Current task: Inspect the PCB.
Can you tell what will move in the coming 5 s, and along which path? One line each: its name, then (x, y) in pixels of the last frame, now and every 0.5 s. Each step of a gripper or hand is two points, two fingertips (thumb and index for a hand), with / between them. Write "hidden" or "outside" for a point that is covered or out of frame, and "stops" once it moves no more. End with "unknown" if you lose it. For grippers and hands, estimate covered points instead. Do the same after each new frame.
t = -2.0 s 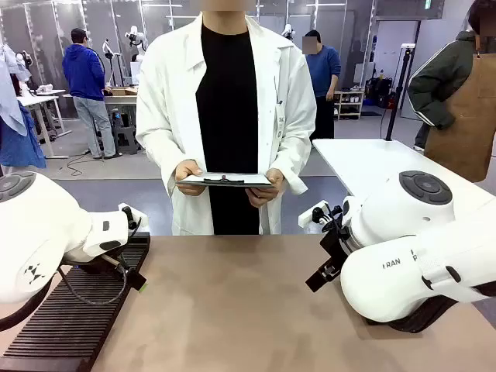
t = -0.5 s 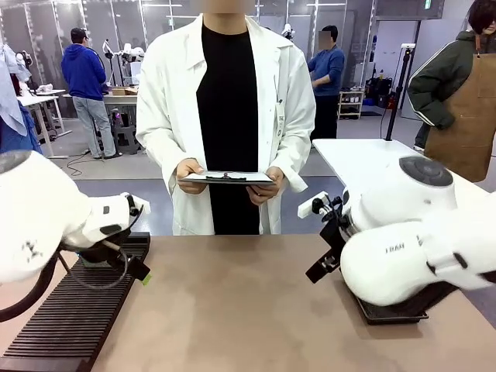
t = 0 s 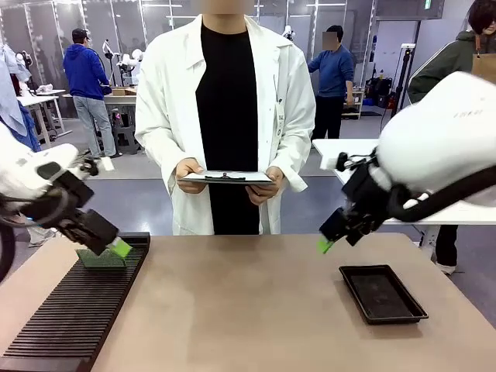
robot's left gripper: (126, 253)/(104, 251) (30, 236)/(29, 254) outside outside outside outside outside (49, 262)/(47, 238) (54, 265)/(51, 242) (45, 273)/(55, 245) (48, 264)/(72, 237)
robot's right gripper: (350, 244)/(322, 249) (428, 247)/(414, 229) outside outside stops

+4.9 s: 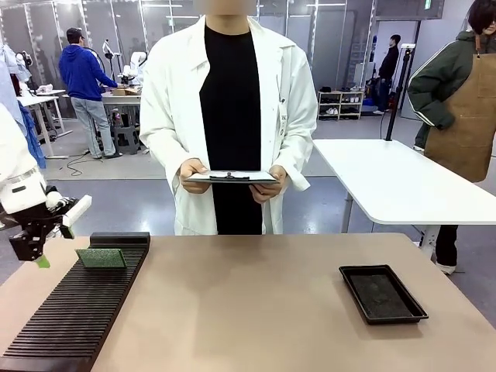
green circuit board: (101, 258) (101, 258) (101, 258) (101, 258) (101, 257) (100, 248) (99, 237) (105, 229) (113, 222) (121, 215) (123, 214)
hand on the right: (270, 173)/(254, 184) (270, 173)/(254, 186) (269, 174)/(254, 186) (270, 173)/(254, 185) (270, 173)/(254, 185) (269, 173)/(254, 185) (269, 172)/(253, 185) (264, 172)/(254, 185) (259, 171)/(256, 185) (253, 170)/(257, 184) (253, 170)/(257, 186)
robot's left gripper: (43, 268)/(68, 240) (69, 257)/(86, 230) (79, 261)/(93, 235) (85, 261)/(92, 248) (88, 259)/(88, 258) (88, 260)/(88, 260) (85, 246)/(85, 245) (73, 245)/(73, 245) (107, 234)/(107, 234) (116, 226)/(116, 227) (119, 225)/(119, 225)

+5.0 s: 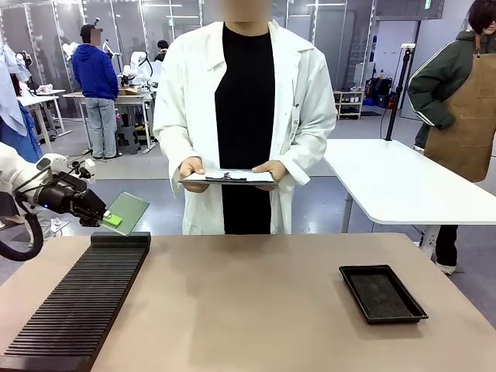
green circuit board: (123, 214) (149, 205) (153, 205) (157, 205) (157, 205) (157, 205) (157, 205) (157, 205) (157, 205) (162, 195) (183, 170)
clipboard with paper: (229, 177) (233, 177) (234, 177) (235, 177) (239, 179) (246, 181) (246, 175) (240, 173) (233, 175) (232, 181) (231, 183)
red pen: (227, 175) (232, 176) (233, 176) (234, 175) (237, 178) (244, 182) (245, 175) (237, 171) (231, 173) (229, 181) (228, 184)
hand on the left: (202, 172)/(208, 184) (205, 172)/(209, 185) (206, 172)/(210, 185) (207, 172)/(211, 185) (194, 172)/(204, 182) (170, 176)/(189, 183) (152, 191)/(168, 196) (154, 197)/(165, 196) (159, 197)/(169, 193) (165, 186)/(170, 189) (185, 162)/(186, 171)
hand on the right: (253, 170)/(257, 186) (255, 170)/(258, 187) (256, 170)/(258, 186) (256, 170)/(259, 186) (259, 172)/(263, 186) (264, 173)/(270, 185) (261, 167)/(264, 182) (253, 165)/(255, 182) (251, 166)/(252, 184) (254, 171)/(258, 185) (255, 173)/(261, 187)
robot's left gripper: (119, 225)/(119, 225) (147, 212)/(148, 213) (158, 210)/(158, 211) (158, 210)/(158, 211) (158, 210)/(158, 211) (158, 210)/(158, 211) (158, 210)/(158, 211) (158, 210)/(158, 211) (157, 208)/(158, 213) (152, 197)/(155, 222) (151, 195)/(154, 222)

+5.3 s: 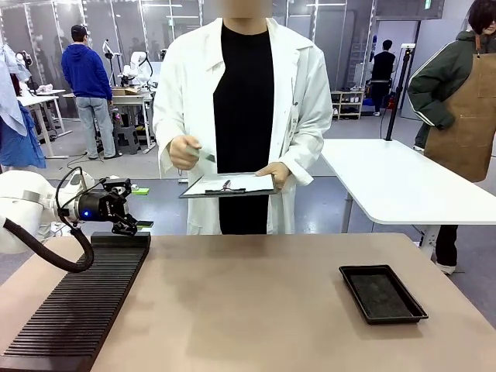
green circuit board: (198, 153) (229, 139) (248, 133) (249, 140) (248, 137) (245, 141) (243, 143) (251, 142) (268, 132) (274, 127) (278, 142)
clipboard with paper: (230, 184) (236, 181) (239, 177) (238, 180) (239, 182) (238, 183) (238, 182) (241, 186) (257, 184) (270, 185) (270, 186)
red pen: (226, 184) (232, 180) (237, 176) (236, 180) (236, 182) (236, 183) (236, 182) (239, 186) (254, 184) (268, 184) hidden
hand on the left: (198, 146)/(197, 158) (217, 128)/(216, 137) (231, 128)/(236, 136) (232, 136)/(232, 144) (232, 136)/(230, 144) (229, 135)/(234, 144) (227, 138)/(232, 146) (229, 129)/(236, 140) (252, 131)/(250, 141) (253, 131)/(258, 141) (258, 144)/(261, 154)
hand on the right: (255, 174)/(262, 188) (259, 171)/(265, 189) (263, 170)/(266, 187) (262, 172)/(267, 188) (262, 173)/(268, 188) (262, 173)/(268, 188) (261, 172)/(268, 187) (264, 175)/(271, 188) (276, 173)/(283, 186) (285, 173)/(292, 185) (284, 174)/(292, 186)
robot's left gripper: (150, 193)/(153, 223) (150, 194)/(153, 223) (150, 194)/(153, 223) (148, 190)/(152, 220) (93, 175)/(102, 210) (8, 212)/(25, 248) outside outside stops

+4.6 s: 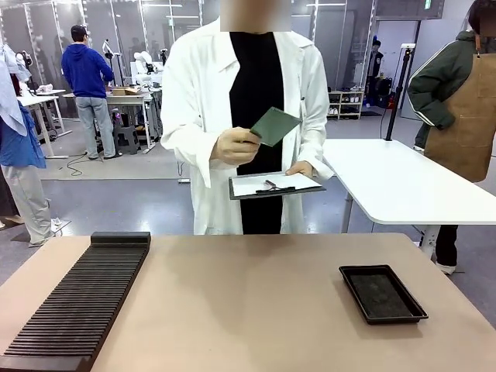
green circuit board: (275, 126) (279, 146) (282, 167) (286, 187) (288, 185) (290, 186) stops
hand on the left: (252, 131)/(260, 140) (259, 147)/(261, 157) (266, 163)/(263, 174) (274, 178)/(265, 191) (274, 177)/(267, 190) (275, 178)/(270, 190) (277, 179)/(272, 191) stops
robot's right gripper: outside outside outside (475, 269)/(474, 230) (396, 231)/(390, 185) (344, 213)/(341, 165) (311, 212)/(310, 165) (298, 213)/(299, 168) (281, 202)/(282, 175) (279, 187)/(279, 184) (279, 185)/(279, 184)

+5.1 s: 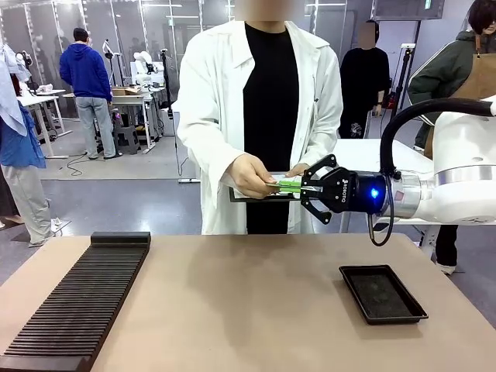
green circuit board: (292, 186) (292, 186) (292, 186) (292, 186) (292, 186) (292, 186) (295, 177) (325, 191) (354, 218) (374, 246) (381, 266)
clipboard with paper: (274, 188) (273, 188) (272, 188) (269, 189) (265, 189) (260, 191) (264, 188) (261, 184) (260, 179) (256, 175) (250, 173)
red pen: hidden hidden hidden hidden hidden (260, 191) (259, 188) (253, 177) (258, 161) (252, 151) (235, 152)
hand on the left: (275, 181)/(274, 191) (275, 182)/(274, 191) (276, 183)/(274, 191) (269, 179)/(270, 192) (251, 169)/(259, 192) (236, 162)/(250, 190) (254, 174)/(254, 187) (259, 179)/(253, 184) (261, 160)/(260, 169) (254, 147)/(257, 159) (238, 149)/(240, 161)
hand on the right: (286, 175)/(295, 187) (286, 175)/(295, 187) (286, 176)/(295, 187) (284, 176)/(292, 187) (278, 176)/(287, 187) (272, 176)/(282, 188) (279, 174)/(287, 185) (281, 173)/(286, 188) (280, 170)/(283, 185) (275, 167)/(277, 182) (266, 165)/(268, 180)
robot's right gripper: (279, 185)/(279, 184) (279, 186)/(279, 184) (279, 186)/(279, 185) (279, 186)/(279, 185) (279, 186)/(279, 185) (279, 186)/(279, 185) (280, 181)/(281, 180) (320, 193)/(320, 192) (361, 236)/(361, 235) (376, 263)/(375, 263) (383, 285)/(382, 284)

